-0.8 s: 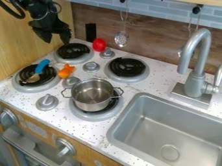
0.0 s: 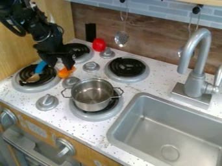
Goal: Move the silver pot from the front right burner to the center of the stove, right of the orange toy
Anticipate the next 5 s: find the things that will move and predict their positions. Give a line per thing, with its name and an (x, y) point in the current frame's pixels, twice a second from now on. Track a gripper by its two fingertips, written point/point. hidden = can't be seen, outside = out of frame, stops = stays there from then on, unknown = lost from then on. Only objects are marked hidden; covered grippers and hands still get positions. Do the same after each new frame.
silver pot: (92, 95) (92, 95) (92, 95) (92, 95) (92, 95) (93, 92) (101, 68) (100, 61) (99, 66) (98, 70) (97, 70)
black robot gripper: (52, 67)/(69, 70) (59, 73)/(75, 78) (66, 80)/(80, 86) (71, 81)/(84, 87) (73, 90)/(80, 94) (76, 89)/(78, 90) (83, 68)/(85, 70) (84, 62)/(86, 63) (83, 66)/(86, 67) (83, 70)/(85, 72) (82, 72)/(85, 73)

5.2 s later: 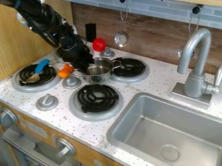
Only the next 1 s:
black robot gripper: (82, 72)/(84, 73) (75, 73)/(88, 75) (77, 52)/(92, 54)

